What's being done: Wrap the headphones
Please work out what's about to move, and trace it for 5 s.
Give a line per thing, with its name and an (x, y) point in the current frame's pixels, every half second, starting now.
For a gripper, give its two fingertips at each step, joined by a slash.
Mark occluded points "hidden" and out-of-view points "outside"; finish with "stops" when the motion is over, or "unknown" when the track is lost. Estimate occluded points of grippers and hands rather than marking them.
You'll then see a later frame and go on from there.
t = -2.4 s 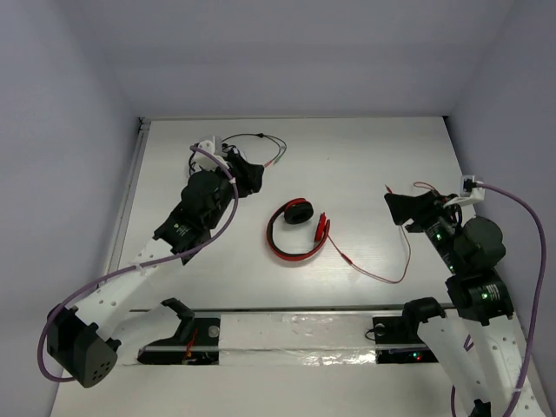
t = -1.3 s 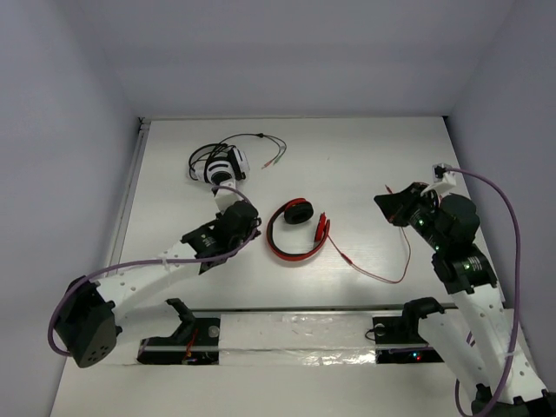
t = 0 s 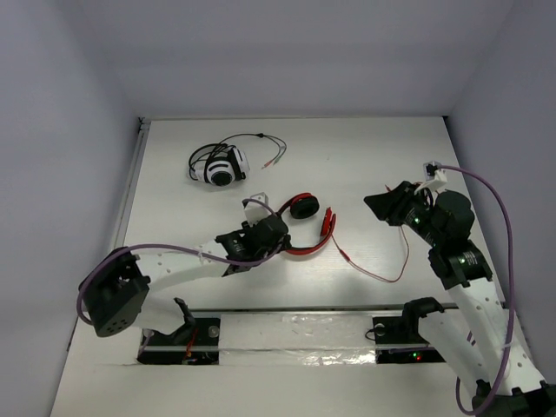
red headphones: (305, 224) (305, 225) (296, 225) (291, 224) (292, 218) (295, 186) (290, 157) (280, 138) (275, 121) (268, 99) (269, 96)
red headphone cable: (389, 247) (389, 247) (386, 246) (385, 246) (384, 243) (377, 229) (373, 216) (370, 203) (369, 195) (364, 188) (361, 194)
robot's left gripper: (270, 240)/(287, 236) (277, 244)/(286, 242) (247, 230)/(261, 227) (248, 231)/(266, 229) (259, 224)/(267, 224) (259, 213)/(262, 212) (241, 135)/(245, 135) (244, 126)/(248, 126) (239, 108)/(243, 108) (232, 87)/(236, 87) (234, 84)/(237, 84)
robot's right gripper: (365, 197)/(370, 198) (365, 199)/(370, 200) (363, 201)/(368, 202) (362, 200)/(365, 201) (362, 200)/(365, 200) (350, 206)/(350, 206) (333, 197)/(344, 195) (328, 195)/(341, 193) (322, 201)/(332, 200) (323, 207)/(335, 207) (325, 215)/(325, 215)

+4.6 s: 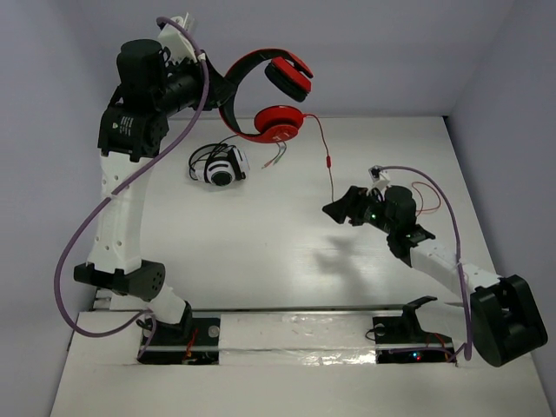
red headphones: (268, 96) (269, 96) (272, 147) (286, 146) (299, 171) (307, 204) (312, 220) (310, 215) (306, 199) (302, 172) (296, 155)
red headphone cable: (363, 188) (361, 195) (358, 187) (340, 211) (340, 232) (339, 235) (339, 234) (337, 230) (328, 223) (321, 202) (316, 190)
robot's left gripper: (232, 86)/(236, 86) (235, 87)/(239, 87) (245, 156)/(248, 155) (256, 156)/(259, 155) (266, 172)/(270, 172) (278, 191)/(282, 191) (294, 201)/(297, 203) (295, 195)/(297, 197) (290, 176)/(293, 178) (279, 149)/(281, 150) (263, 138)/(267, 139)
robot's right gripper: (322, 208)/(335, 208) (323, 218)/(323, 218) (324, 206)/(324, 206) (293, 244)/(293, 244) (300, 225)/(300, 225) (324, 209)/(324, 209) (341, 188)/(341, 188) (349, 187)/(353, 186) (336, 190)/(342, 189) (308, 205)/(319, 201) (316, 208)/(332, 203)

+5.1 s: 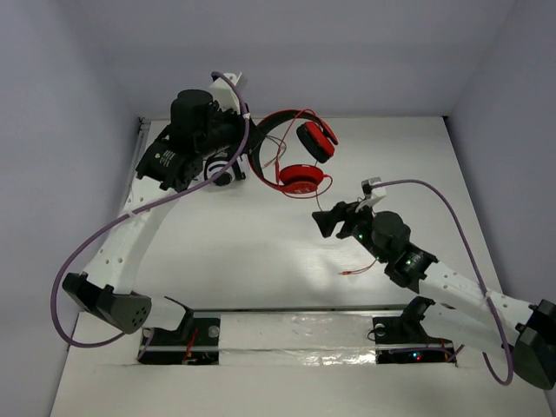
red headphones: (295, 151) (288, 150) (289, 135) (291, 129) (292, 138) (295, 168) (298, 207) (300, 231) (298, 236) (300, 219) (301, 202)
red headphone cable: (314, 188) (311, 185) (310, 176) (308, 178) (304, 187) (310, 205) (321, 232) (324, 247) (322, 250) (318, 233) (314, 217)
robot's left gripper: (261, 134)/(265, 134) (253, 133)/(257, 134) (249, 122)/(253, 123) (261, 124)/(264, 124) (250, 142)/(253, 141) (259, 166)/(262, 166) (264, 202)/(268, 203) (269, 220)/(272, 222) (273, 212)/(275, 214) (279, 205)/(281, 207) (279, 173)/(281, 175)
robot's right gripper: (314, 211)/(332, 206) (311, 209)/(330, 205) (308, 217)/(310, 217) (296, 232)/(296, 232) (282, 250)/(282, 250) (285, 246)/(285, 246) (299, 218)/(299, 218) (321, 214)/(321, 214) (330, 204)/(331, 204) (321, 205)/(328, 203) (307, 217)/(317, 213)

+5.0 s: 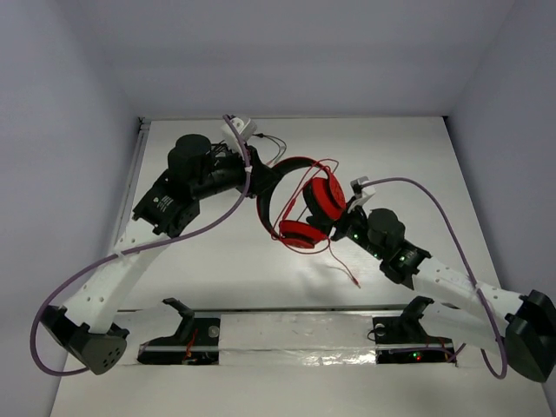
red headphones: (301, 202) (304, 183) (303, 182) (303, 177) (303, 161) (294, 148) (289, 155) (298, 214) (303, 247) stops
red headphone cable: (314, 217) (308, 196) (307, 191) (307, 189) (310, 179) (302, 174) (296, 185) (310, 227) (315, 252) (315, 258) (311, 256)
robot's left gripper: (279, 173)/(281, 175) (278, 156)/(281, 158) (277, 154)/(280, 156) (277, 155)/(280, 156) (271, 147)/(275, 148) (254, 142)/(258, 142) (250, 156)/(253, 155) (264, 205)/(267, 205) (272, 231)/(276, 232) (275, 234)/(278, 236) (276, 226)/(279, 228)
robot's right gripper: (306, 217)/(317, 213) (305, 222)/(316, 218) (309, 225)/(321, 222) (303, 236)/(314, 234) (305, 237)/(305, 237) (302, 256)/(302, 256) (297, 267)/(297, 267) (309, 243)/(309, 243) (321, 225)/(321, 225) (331, 216)/(331, 216) (331, 217)/(331, 217)

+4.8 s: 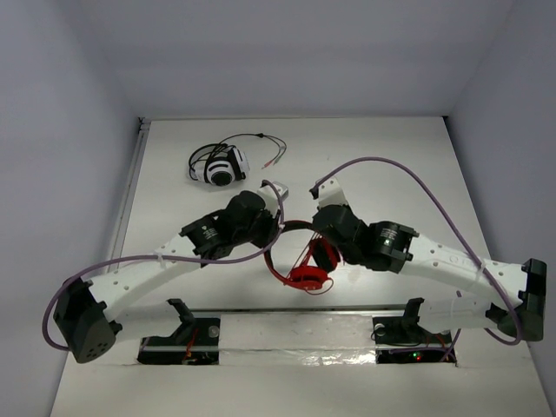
red headphones: (303, 255) (299, 245) (297, 230) (304, 208) (319, 192) (334, 192) (348, 191) stops
red headphone cable: (314, 260) (309, 251) (307, 237) (312, 213) (324, 195) (340, 194) (355, 192) (358, 190) (356, 187) (350, 186) (346, 187)
robot's left gripper: (275, 232)/(278, 234) (278, 224)/(281, 226) (276, 199)/(280, 200) (274, 185)/(278, 186) (286, 178)/(290, 179) (299, 183)/(302, 184) (316, 181)/(320, 182) (320, 181)/(323, 182) (292, 184)/(321, 188) (252, 179)/(286, 176) (228, 174)/(261, 171)
robot's right gripper: (333, 217)/(333, 217) (327, 218)/(328, 217) (325, 219)/(335, 216) (337, 220)/(358, 219) (363, 221)/(377, 223) (381, 219)/(381, 219) (378, 216)/(378, 216) (378, 217)/(378, 217) (376, 212)/(388, 215) (383, 202)/(407, 209) (424, 200)/(440, 207)

